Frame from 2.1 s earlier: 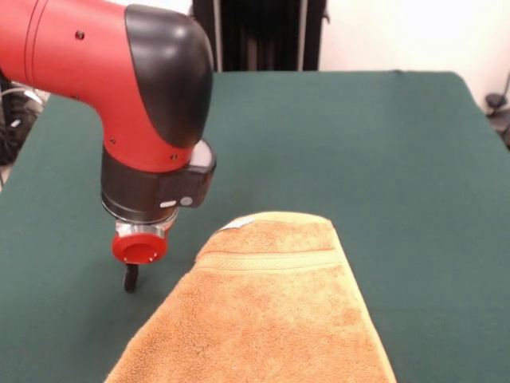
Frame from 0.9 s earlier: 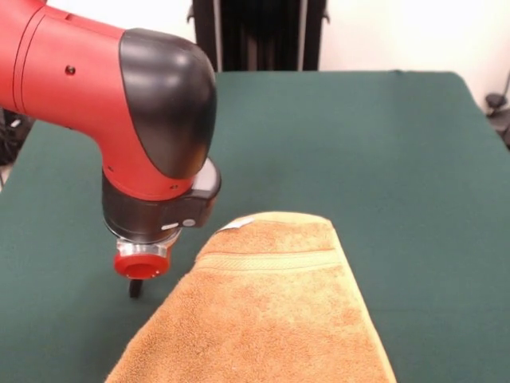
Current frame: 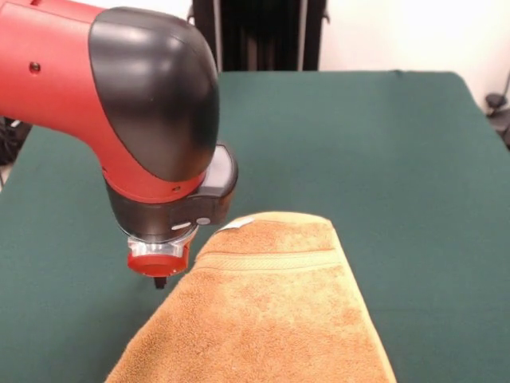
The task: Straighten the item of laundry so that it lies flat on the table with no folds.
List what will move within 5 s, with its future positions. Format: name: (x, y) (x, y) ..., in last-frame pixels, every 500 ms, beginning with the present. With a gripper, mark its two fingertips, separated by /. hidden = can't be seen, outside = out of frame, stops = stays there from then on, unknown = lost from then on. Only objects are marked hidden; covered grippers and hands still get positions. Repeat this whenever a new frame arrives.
gripper: (155, 278)/(158, 245) (146, 287)/(150, 253) (133, 343)/(137, 309) (137, 358)/(138, 323) (135, 362)/(134, 328) (134, 366)/(132, 339) (131, 358)/(131, 358) (131, 341)/(131, 341) (153, 296)/(153, 296) (195, 265)/(195, 265) (211, 255)/(211, 255)

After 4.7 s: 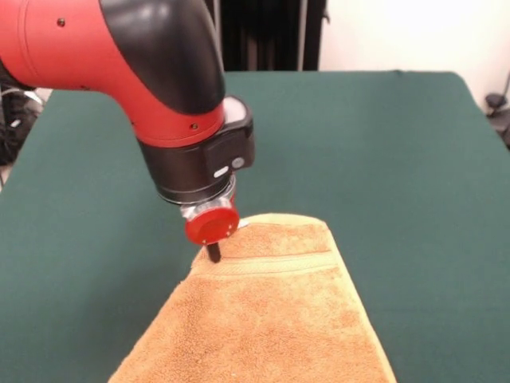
orange towel: (261, 316) (261, 316) (262, 321) (263, 333) (262, 337) (262, 338) (260, 341) (259, 342) (259, 342) (261, 343) (264, 343)
gripper: (209, 255)/(209, 255) (210, 258)/(210, 258) (208, 295)/(208, 295) (196, 346)/(193, 336) (194, 378)/(186, 353) (191, 381)/(185, 357) (185, 380)/(183, 365) (181, 376)/(181, 376) (182, 376)/(182, 376) (185, 375)/(185, 375) (192, 369)/(192, 369)

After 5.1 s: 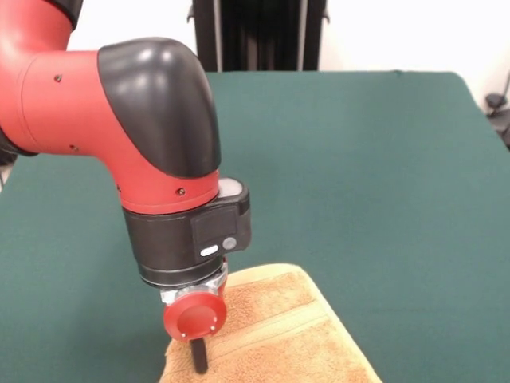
gripper: (193, 368)/(193, 368) (209, 350)/(209, 350) (227, 331)/(227, 331) (237, 309)/(237, 309) (261, 287)/(261, 287) (308, 254)/(308, 254) (311, 260)/(311, 260) (257, 256)/(257, 256) (232, 259)/(232, 259) (232, 263)/(232, 263) (232, 265)/(232, 265)

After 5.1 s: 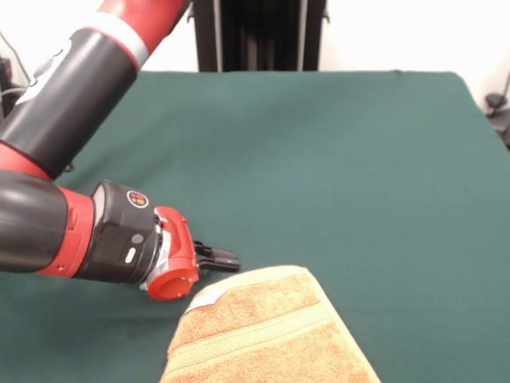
gripper: (233, 266)/(233, 266) (235, 270)/(235, 270) (236, 275)/(236, 275) (236, 275)/(236, 275) (237, 276)/(237, 276) (240, 285)/(238, 280) (240, 287)/(239, 282) (239, 286)/(239, 286) (240, 287)/(240, 287) (247, 315)/(239, 287) (247, 315)/(239, 287)

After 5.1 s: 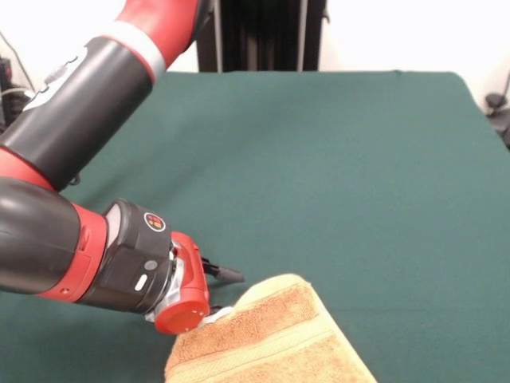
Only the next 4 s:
gripper: (247, 315)/(239, 287) (249, 318)/(239, 289) (250, 322)/(239, 293) (246, 352)/(235, 320) (249, 352)/(234, 319) (237, 343)/(220, 314) (174, 378)/(168, 353) (179, 368)/(170, 349) (192, 353)/(169, 352)

